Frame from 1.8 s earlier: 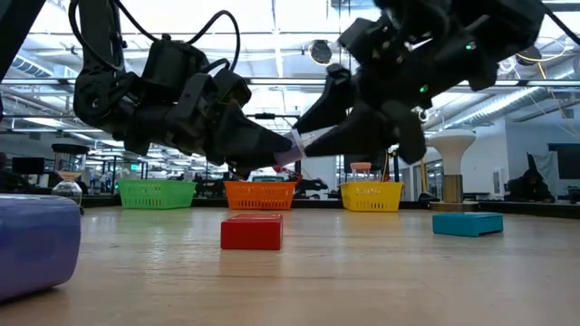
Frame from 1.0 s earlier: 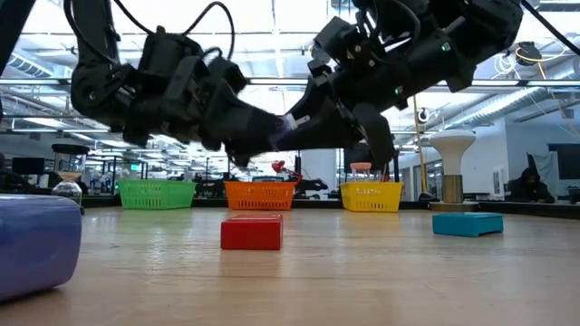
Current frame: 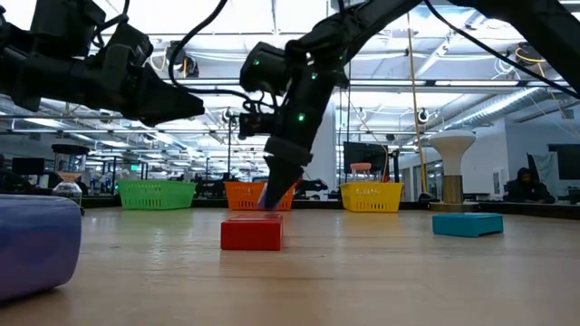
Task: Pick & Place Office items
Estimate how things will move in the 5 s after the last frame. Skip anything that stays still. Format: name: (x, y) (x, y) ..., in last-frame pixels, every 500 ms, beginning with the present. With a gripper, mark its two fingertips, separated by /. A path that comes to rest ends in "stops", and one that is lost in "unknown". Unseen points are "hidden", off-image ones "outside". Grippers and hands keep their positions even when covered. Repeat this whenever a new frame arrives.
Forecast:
small lavender block: (268, 198) (270, 203) (270, 205) (270, 205) (270, 205) (270, 205) (272, 205) (269, 202) (209, 133) (174, 144) hidden
robot's left gripper: (206, 108)/(204, 101) (205, 109)/(203, 103) (204, 116)/(202, 111) (233, 129)/(233, 128) (261, 163)/(262, 163) (274, 187)/(273, 192) (279, 197)/(279, 202) (276, 194)/(275, 196) (204, 108)/(208, 107) (176, 145)/(183, 145) (171, 175)/(178, 176)
robot's right gripper: (268, 211)/(270, 207) (262, 216)/(265, 210) (279, 150)/(280, 147) (346, 139)/(346, 139) (359, 118)/(359, 118) stops

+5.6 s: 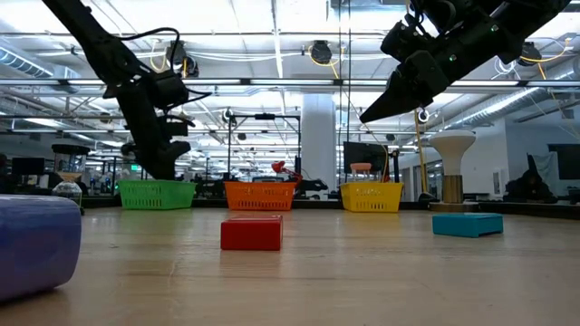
robot's left gripper: (167, 184)/(174, 186) (169, 192)/(177, 194) (174, 193)/(183, 194) (173, 184)/(185, 187) (161, 176)/(165, 176) (168, 193)/(168, 193) (167, 191)/(167, 191) (167, 177)/(167, 177) (198, 145)/(199, 145) (229, 127)/(229, 127) (195, 143)/(195, 142)
robot's right gripper: (359, 117)/(359, 117) (359, 117)/(359, 117) (359, 117)/(359, 117) (359, 117)/(359, 117) (359, 117)/(359, 117) (359, 117)/(359, 117) (359, 117)/(359, 117) (359, 117)/(359, 117) (360, 109)/(360, 109) (356, 93)/(356, 93) (356, 96)/(356, 96)

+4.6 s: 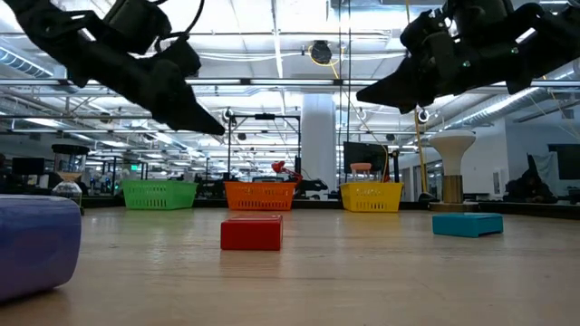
flat dark blue block: hidden hidden hidden hidden hidden (153, 196) (213, 195) (224, 209) (224, 209) (236, 187) (246, 166)
robot's left gripper: (226, 130)/(226, 130) (182, 146)/(181, 146) (74, 170)/(58, 169) (44, 202)/outside (64, 214)/(40, 222) (195, 181)/(194, 181) (231, 196)/(236, 196) (230, 191)/(234, 195) (230, 198)/(230, 203) (226, 212)/(226, 215) (246, 160)/(254, 159)

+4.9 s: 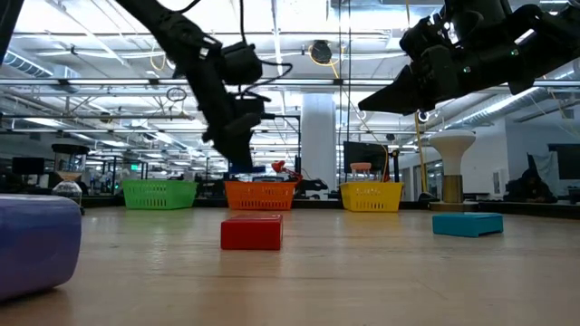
flat dark blue block: (246, 169) (242, 155) (241, 181) hidden hidden hidden hidden hidden hidden hidden hidden
robot's left gripper: (246, 172)/(251, 172) (240, 158)/(251, 155) (241, 183)/(253, 180) (249, 191)/(262, 188) (245, 192)/(262, 187) (245, 154)/(259, 151) (262, 129)/(263, 128) (249, 131)/(250, 130) stops
robot's right gripper: (357, 103)/(357, 104) (357, 103)/(357, 104) (358, 103)/(357, 103) (358, 103)/(357, 103) (358, 104)/(358, 104) (358, 104)/(358, 104) (356, 98)/(356, 98) (355, 64)/(355, 64) (370, 68)/(370, 69) (440, 85)/(441, 88) outside

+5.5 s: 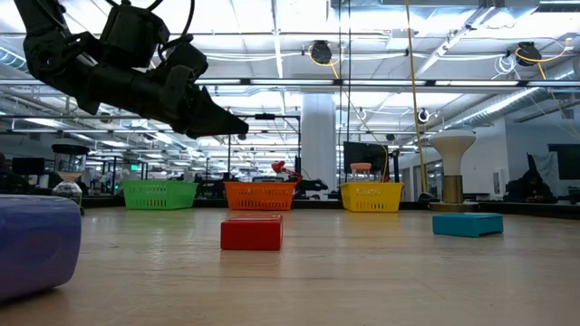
hourglass with blue sand: hidden hidden hidden hidden hidden hidden hidden (501, 163) (449, 184) stops
robot's right gripper: outside outside outside outside outside outside outside (479, 159)/(476, 162) (444, 179)/(441, 180) (420, 161)/(418, 159) (445, 135)/(446, 135)

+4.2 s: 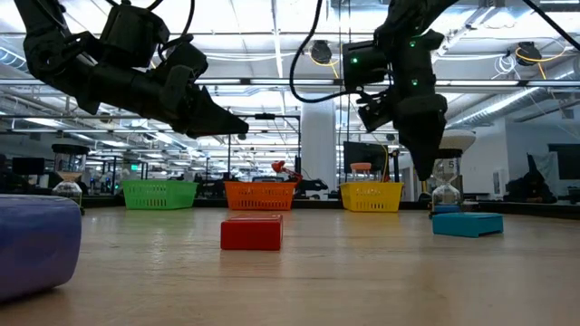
hourglass with blue sand: (446, 185) (446, 185) (445, 185) (437, 184) (425, 185) (422, 186) (423, 185) (412, 165) (393, 143) (387, 162) (384, 177)
robot's right gripper: (432, 180)/(429, 181) (431, 139)/(432, 137) (460, 132)/(462, 133) (444, 149)/(456, 155) (431, 144)/(443, 149) (413, 155)/(429, 156) (406, 168)/(424, 171) (401, 155)/(411, 158) (384, 124)/(397, 125) (375, 147)/(387, 148) (372, 163)/(384, 163)

